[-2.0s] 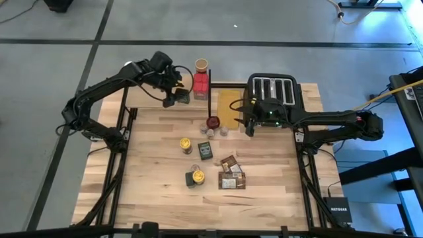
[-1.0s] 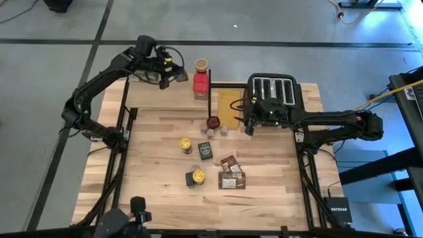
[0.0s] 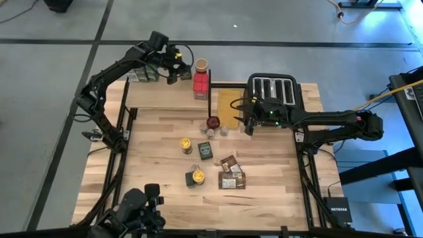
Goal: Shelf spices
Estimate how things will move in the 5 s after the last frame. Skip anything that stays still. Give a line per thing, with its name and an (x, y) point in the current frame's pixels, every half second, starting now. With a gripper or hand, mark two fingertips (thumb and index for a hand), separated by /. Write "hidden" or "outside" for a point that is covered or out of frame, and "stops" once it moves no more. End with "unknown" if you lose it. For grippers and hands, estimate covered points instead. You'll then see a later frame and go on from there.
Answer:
robot's left gripper: (185, 65)/(186, 72) (187, 66)/(188, 74) (188, 65)/(189, 73) (187, 59)/(188, 68) (175, 61)/(177, 70) (176, 63)/(178, 72) (179, 63)/(181, 72) (174, 59)/(176, 68) (192, 86)/(191, 96) (194, 127)/(192, 137) (191, 159)/(191, 169)

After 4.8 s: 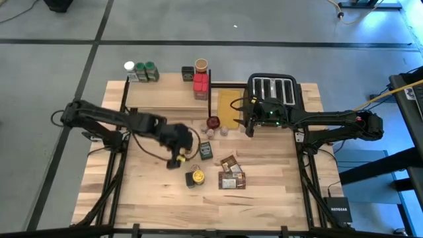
dark green spice tin: (190, 180) (190, 180) (190, 180) (190, 180) (189, 177) (186, 171) (185, 170) (185, 170) (185, 171) hidden hidden
robot's left gripper: (190, 150)/(189, 159) (188, 167)/(190, 176) (185, 174)/(189, 182) (186, 172)/(191, 179) (182, 172)/(187, 180) (170, 161)/(176, 169) (183, 161)/(189, 168) (183, 163)/(190, 169) (184, 165)/(191, 170) (180, 161)/(184, 168) (185, 154)/(186, 159)

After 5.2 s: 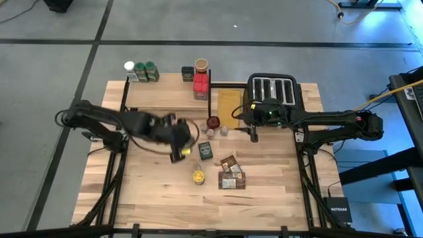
dark green spice tin: hidden (178, 81) (181, 79) (186, 83) (187, 83) (188, 83) (188, 83) (187, 83) (187, 82) stops
hand on the left: outside outside (145, 236)/(136, 229) (150, 233)/(145, 224) (154, 230)/(149, 221) (157, 229)/(151, 220) (156, 229)/(150, 219) outside outside (144, 237)/(136, 229) (143, 237)/(135, 231)
robot's left gripper: (186, 136)/(187, 141) (179, 86)/(180, 91) (181, 76)/(181, 81) (185, 77)/(186, 83) (189, 76)/(190, 84) (190, 74)/(191, 81) (189, 73)/(190, 81) (178, 73)/(180, 81) (177, 78)/(179, 84) (178, 77)/(181, 83) (180, 79)/(183, 85)

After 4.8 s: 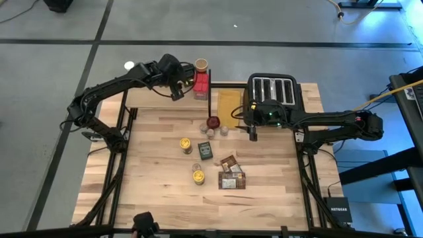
hand on the left: (143, 237)/(135, 231) outside outside (145, 219)/(132, 207) (150, 220)/(139, 206) (155, 221)/(146, 206) (159, 222)/(152, 205) (157, 226)/(150, 209) (153, 231)/(145, 217) (152, 233)/(144, 224) (150, 233)/(143, 225)
robot's left gripper: (179, 77)/(181, 83) (182, 76)/(185, 82) (177, 73)/(180, 79) (176, 47)/(181, 52) (184, 45)/(188, 50) (186, 55)/(189, 60) (188, 57)/(191, 62) (188, 58)/(191, 64) (187, 64)/(190, 70) (186, 71)/(189, 77) (182, 71)/(185, 77)

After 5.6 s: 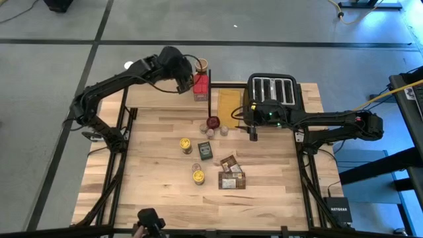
hand on the left: (147, 234)/(141, 226) (147, 219)/(137, 207) (155, 219)/(145, 206) (156, 221)/(147, 207) (157, 223)/(147, 210) outside outside (143, 237)/(135, 229) outside outside outside
robot's left gripper: (186, 67)/(188, 74) (181, 52)/(184, 58) (184, 54)/(187, 60) (186, 58)/(189, 63) (186, 61)/(189, 66) (188, 64)/(191, 70) (181, 74)/(184, 80) (180, 70)/(183, 76) (182, 76)/(185, 83) (187, 114)/(188, 121) (190, 138)/(190, 145)
robot's right gripper: (235, 126)/(235, 116) (235, 126)/(235, 116) (235, 126)/(235, 116) (233, 127)/(233, 117) (233, 127)/(233, 117) (233, 127)/(233, 117) (233, 127)/(233, 117) (233, 127)/(233, 117) (233, 126)/(233, 116) (232, 126)/(232, 116) (225, 145)/(224, 134)

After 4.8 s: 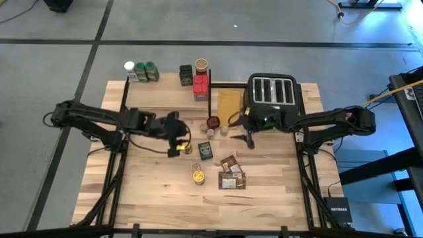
yellow-lidded spice jar: (186, 146) (186, 146) (186, 146) (185, 145) (185, 143) (184, 142) (170, 126) (152, 107) (133, 87) (132, 87) (134, 90)
robot's left gripper: (189, 132)/(189, 139) (188, 143)/(188, 150) (187, 140)/(188, 147) (186, 136)/(187, 147) (186, 138)/(188, 149) (187, 139)/(188, 148) (171, 113)/(176, 122) (138, 86)/(147, 91) (126, 79)/(136, 82) stops
robot's right gripper: (230, 137)/(229, 127) (219, 154)/(218, 144) (214, 162)/(213, 151) (214, 162)/(213, 152) (214, 161)/(213, 151) (214, 161)/(213, 151) (213, 161)/(212, 150) (211, 149)/(210, 139) stops

